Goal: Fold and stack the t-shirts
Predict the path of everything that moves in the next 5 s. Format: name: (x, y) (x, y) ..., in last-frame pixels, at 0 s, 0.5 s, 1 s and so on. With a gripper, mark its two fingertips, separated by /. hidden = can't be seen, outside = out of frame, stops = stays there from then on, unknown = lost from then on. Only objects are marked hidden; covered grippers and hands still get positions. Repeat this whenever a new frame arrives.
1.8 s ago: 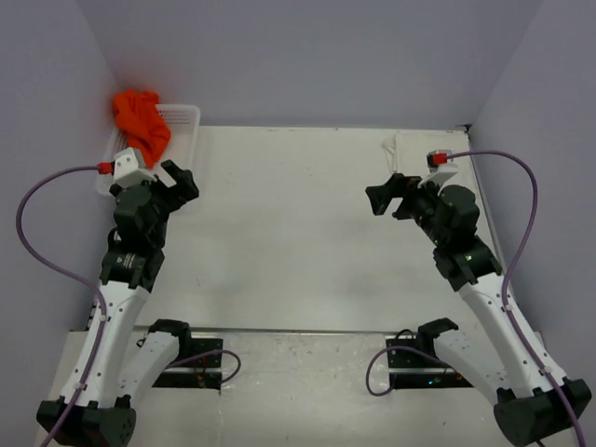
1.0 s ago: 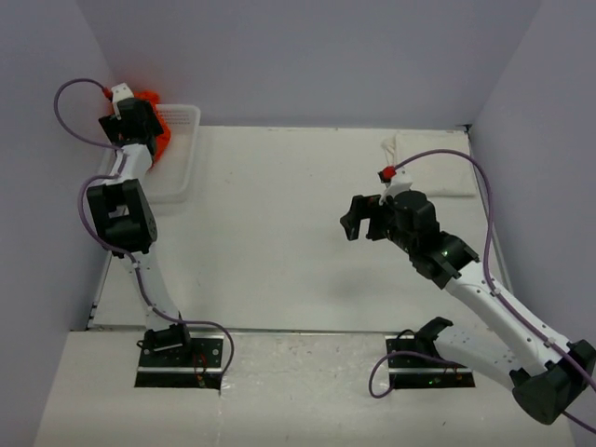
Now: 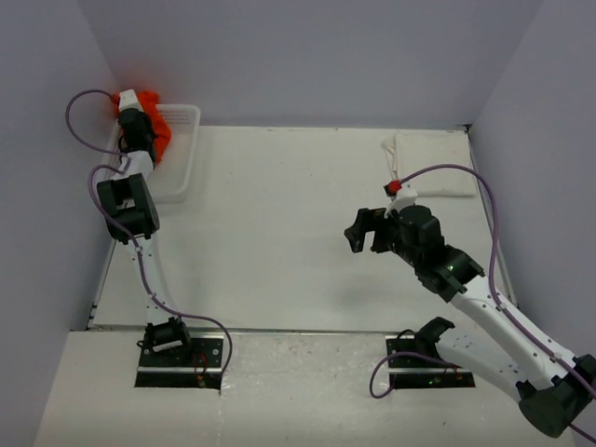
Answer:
orange t-shirt: (142, 126) (157, 78) (229, 98) (301, 188) (305, 265) (306, 264) (306, 264) (306, 264) (306, 263) (311, 249) (319, 237)
robot's left gripper: (144, 128)/(144, 128) (149, 64)/(149, 64) (224, 2)/(224, 2) (222, 81)/(250, 88) (208, 131)/(239, 124) (215, 218)/(245, 214) (209, 210)/(240, 207) (206, 209)/(238, 208) (207, 214)/(239, 213) (224, 241)/(245, 240) (233, 260)/(252, 259)
robot's right gripper: (346, 231)/(376, 225) (343, 235)/(373, 230) (344, 232)/(375, 228) (354, 228)/(385, 225) (343, 231)/(374, 229) (350, 217)/(373, 221) (340, 204)/(359, 208) (342, 214)/(357, 216) (350, 218)/(350, 218) (360, 166)/(360, 166) (376, 163)/(376, 163)

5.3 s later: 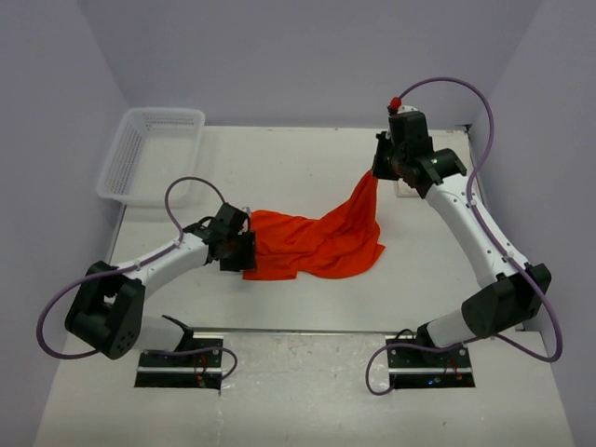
orange t-shirt: (321, 238) (320, 239) (316, 234) (304, 207) (270, 210) (269, 217) (295, 203) (282, 192) (311, 214) (308, 131) (300, 118)
robot's left gripper: (241, 269)/(255, 268) (245, 272)/(251, 272) (246, 258)/(246, 258) (206, 155)/(206, 155) (116, 113)/(116, 113) (121, 40)/(121, 40) (200, 74)/(200, 74) (101, 103)/(101, 103) (249, 51)/(249, 51) (228, 59)/(228, 59) (168, 38)/(168, 38)
robot's right gripper: (374, 168)/(374, 168) (378, 171)/(378, 171) (383, 170)/(383, 170) (404, 134)/(404, 134) (506, 155)/(506, 155) (463, 119)/(463, 119) (471, 133)/(471, 133) (495, 160)/(495, 160) (425, 95)/(425, 95) (413, 55)/(413, 55) (450, 93)/(450, 93)

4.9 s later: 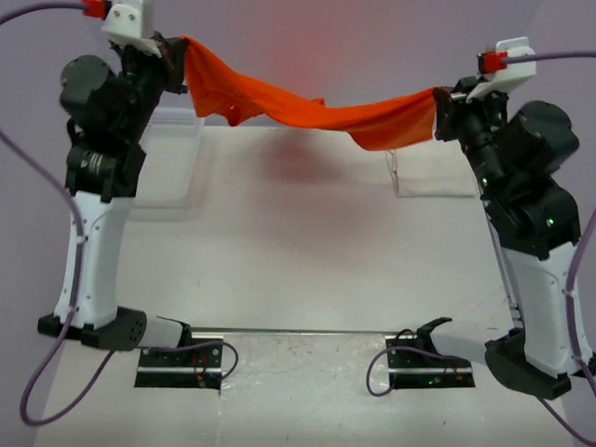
orange t-shirt: (303, 104) (292, 165) (298, 189) (296, 104) (257, 157) (256, 229) (287, 230) (290, 224) (295, 215) (293, 203) (293, 185)
robot's left gripper: (186, 38)/(186, 38) (122, 37)/(122, 37) (240, 44)/(240, 44) (216, 30)/(216, 30) (137, 36)/(137, 36) (215, 48)/(215, 48) (261, 142)/(261, 142) (261, 120)/(261, 120) (249, 121)/(249, 121) (236, 116)/(236, 116) (185, 73)/(185, 73)
robot's right gripper: (439, 85)/(439, 85) (466, 115)/(466, 115) (384, 86)/(384, 86) (400, 74)/(400, 74) (413, 109)/(413, 109) (379, 139)/(379, 139) (382, 167)/(382, 167) (396, 144)/(396, 144) (408, 132)/(408, 132) (401, 142)/(401, 142) (429, 107)/(429, 107)

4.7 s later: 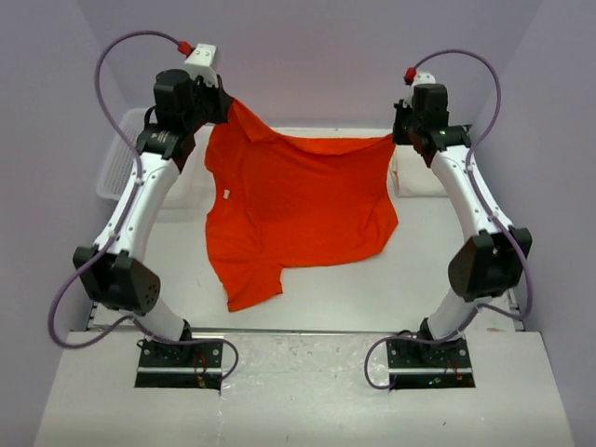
orange t-shirt: (292, 199) (293, 179) (295, 158) (297, 138) (300, 119) (292, 195) (292, 215) stops
robot's left gripper: (232, 98)/(232, 98) (164, 69)/(164, 69) (222, 5)/(222, 5) (185, 2)/(185, 2) (235, 114)/(235, 114) (225, 207)/(225, 207) (217, 236)/(217, 236) (214, 203)/(214, 203) (223, 206)/(223, 206) (226, 202)/(226, 202) (228, 191)/(228, 191)
robot's right gripper: (396, 131)/(396, 131) (450, 113)/(450, 113) (416, 43)/(416, 43) (403, 56)/(403, 56) (389, 144)/(389, 144) (388, 218)/(388, 218) (397, 232)/(397, 232) (398, 224)/(398, 224) stops

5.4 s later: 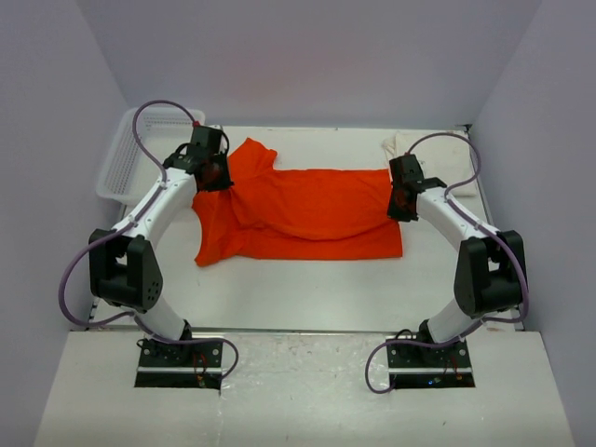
robot's left gripper: (227, 186)/(227, 186) (225, 190)/(232, 189) (193, 183)/(225, 178) (199, 236)/(215, 234) (196, 250)/(212, 248) (202, 254)/(202, 254) (186, 241)/(186, 241) (175, 254)/(191, 250) (197, 225)/(211, 223) (230, 222)/(241, 221) (231, 222)/(243, 220)
robot's right gripper: (398, 218)/(398, 218) (392, 215)/(392, 215) (382, 204)/(403, 208) (384, 239)/(402, 244) (387, 245)/(404, 251) (384, 242)/(401, 249) (385, 242)/(401, 248) (384, 219)/(400, 225) (380, 219)/(397, 224) stops

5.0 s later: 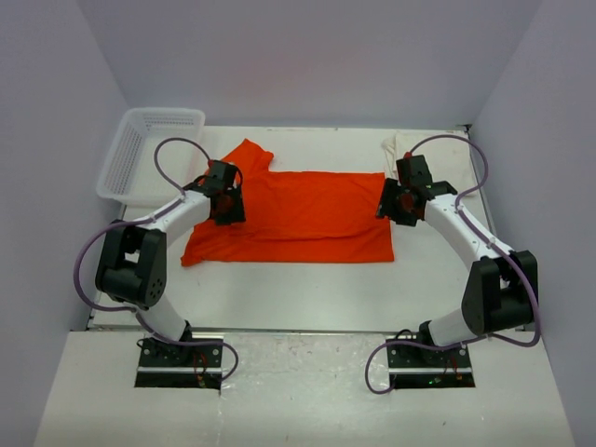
robot's left gripper: (231, 222)/(243, 220) (229, 231)/(237, 230) (235, 224)/(235, 224) (257, 186)/(262, 186) (252, 193)/(252, 193) (247, 220)/(247, 220) (257, 219)/(257, 219) (237, 200)/(237, 200) (231, 199)/(231, 199) (229, 199)/(229, 199) (197, 186)/(207, 183)

